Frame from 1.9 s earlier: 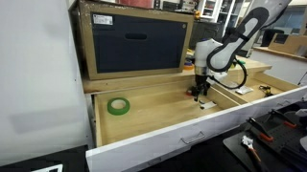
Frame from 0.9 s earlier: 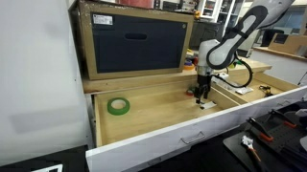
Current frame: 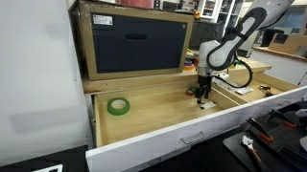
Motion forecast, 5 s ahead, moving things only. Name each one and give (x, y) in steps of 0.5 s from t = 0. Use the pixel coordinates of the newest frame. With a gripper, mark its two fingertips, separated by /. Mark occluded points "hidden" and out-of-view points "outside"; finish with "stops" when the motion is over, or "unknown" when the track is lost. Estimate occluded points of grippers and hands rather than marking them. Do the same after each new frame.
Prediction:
gripper: (206, 99)/(199, 103) (205, 99)/(199, 104) (205, 100)/(199, 105) (205, 101)/(199, 106) (204, 104)/(197, 109) (200, 103)/(193, 108) (201, 104)/(195, 108) (202, 100)/(196, 105) (203, 99)/(197, 103) (201, 100)/(196, 106) (198, 102)/(194, 108)

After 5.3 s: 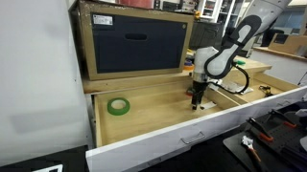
gripper: (198, 103)/(194, 109) (197, 107)/(195, 110) (196, 111)/(196, 111) (196, 111)/(196, 111) (197, 110)/(197, 110) (205, 106)/(205, 106) (207, 99)/(205, 102) (207, 93)/(201, 98) (201, 97)/(195, 101) (196, 103)/(189, 106) (196, 105)/(188, 108)

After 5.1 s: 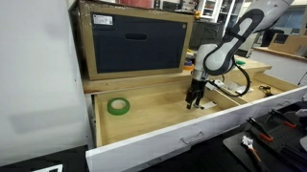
gripper: (196, 105)/(189, 108) (198, 105)/(190, 108) (198, 104)/(190, 107) (197, 103)/(189, 107) (196, 104)/(188, 107) (195, 104)/(187, 108) (195, 104)/(187, 108) (194, 106)/(186, 109) (196, 108)/(186, 111) (196, 107)/(186, 109) (202, 95)/(192, 97)

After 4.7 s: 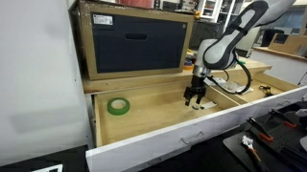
gripper: (197, 104)/(187, 105) (203, 93)/(194, 95) (204, 93)/(195, 96) (204, 93)/(195, 96) (204, 93)/(195, 96) (204, 93)/(194, 96) (202, 92)/(192, 94) (202, 93)/(192, 95) (201, 98)/(190, 101) (201, 101)/(190, 106) (200, 103)/(189, 108)

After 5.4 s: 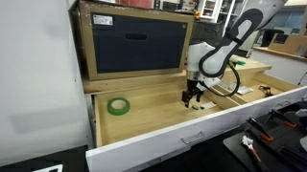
gripper: (197, 101)/(187, 106) (192, 102)/(182, 107) (189, 102)/(179, 106) (187, 104)/(177, 108) (189, 106)/(178, 110) (192, 107)/(181, 111) (197, 106)/(186, 110) (199, 105)/(188, 109) (198, 104)/(188, 108) (197, 103)/(187, 107) (196, 104)/(185, 108)

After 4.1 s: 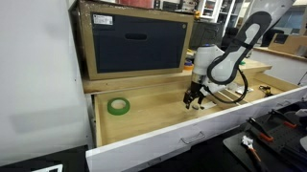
small grey oval object: (195, 107) (195, 107) (195, 107) (195, 108) (193, 108) (191, 108) (196, 105) (205, 100) (217, 95) (236, 88) (253, 78)
gripper: (198, 104)/(188, 108) (197, 102)/(186, 106) (195, 104)/(184, 109) (195, 107)/(184, 111) (194, 108)/(184, 111) (190, 109)/(187, 110) (190, 108)/(188, 109) (199, 100)/(197, 101) (215, 97)/(213, 97) (235, 89)/(233, 88) (253, 80)/(251, 80)

